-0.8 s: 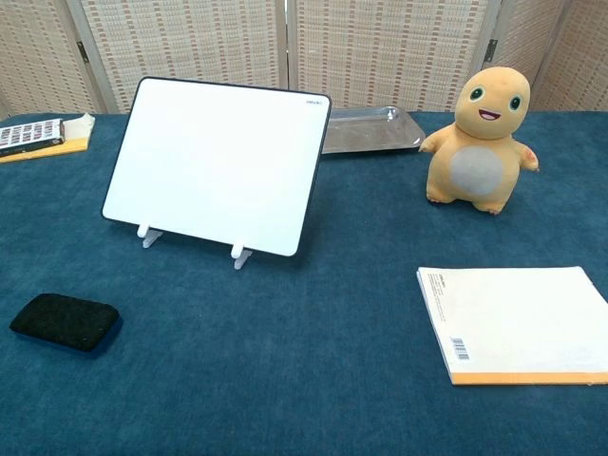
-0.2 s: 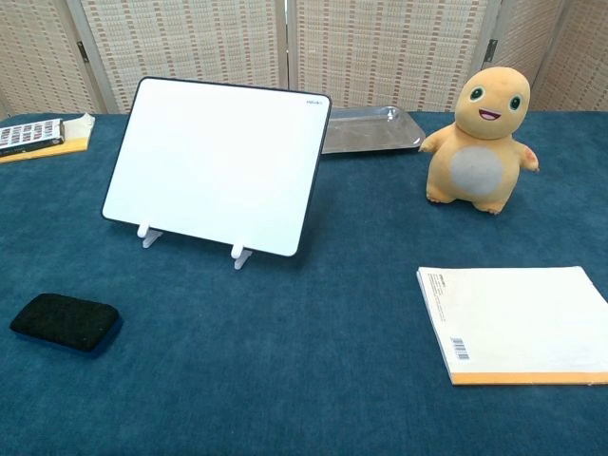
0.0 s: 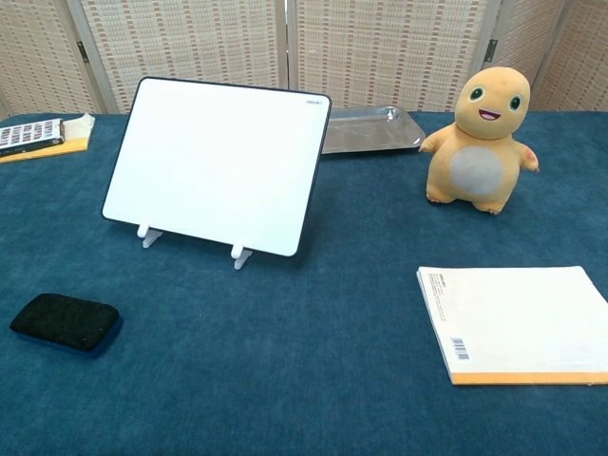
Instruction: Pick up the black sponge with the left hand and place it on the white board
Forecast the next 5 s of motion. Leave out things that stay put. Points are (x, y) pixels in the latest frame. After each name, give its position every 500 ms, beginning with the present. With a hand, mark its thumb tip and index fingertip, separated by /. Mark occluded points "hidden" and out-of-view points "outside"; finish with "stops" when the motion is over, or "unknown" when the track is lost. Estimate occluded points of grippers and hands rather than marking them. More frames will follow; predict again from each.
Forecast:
black sponge eraser: (66, 324) (66, 324) (66, 324) (66, 324) (61, 327) (54, 291) (98, 212) (165, 152) (203, 145) (211, 151) (221, 156)
left hand: outside (10, 355)/(83, 266) (32, 359)/(95, 281) (48, 359)/(101, 294) (53, 354)/(89, 303) (54, 314)/(79, 270) (104, 237)/(118, 192) (176, 178)/(180, 132) (213, 168)/(217, 126) (219, 171)/(223, 133) (228, 177)/(233, 139)

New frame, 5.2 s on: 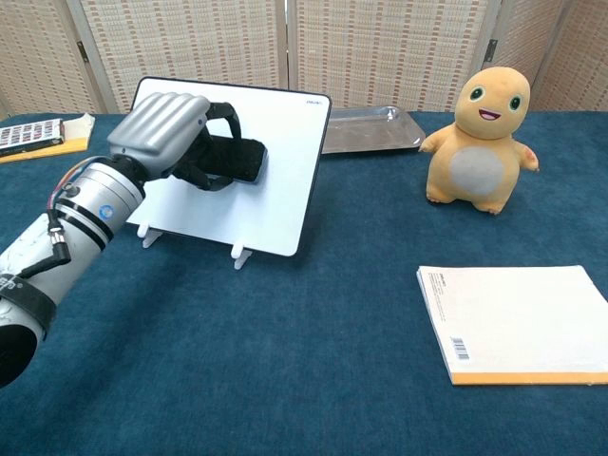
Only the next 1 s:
left hand: (232, 180)/(237, 142) (231, 186)/(248, 119) (138, 199)/(161, 102)

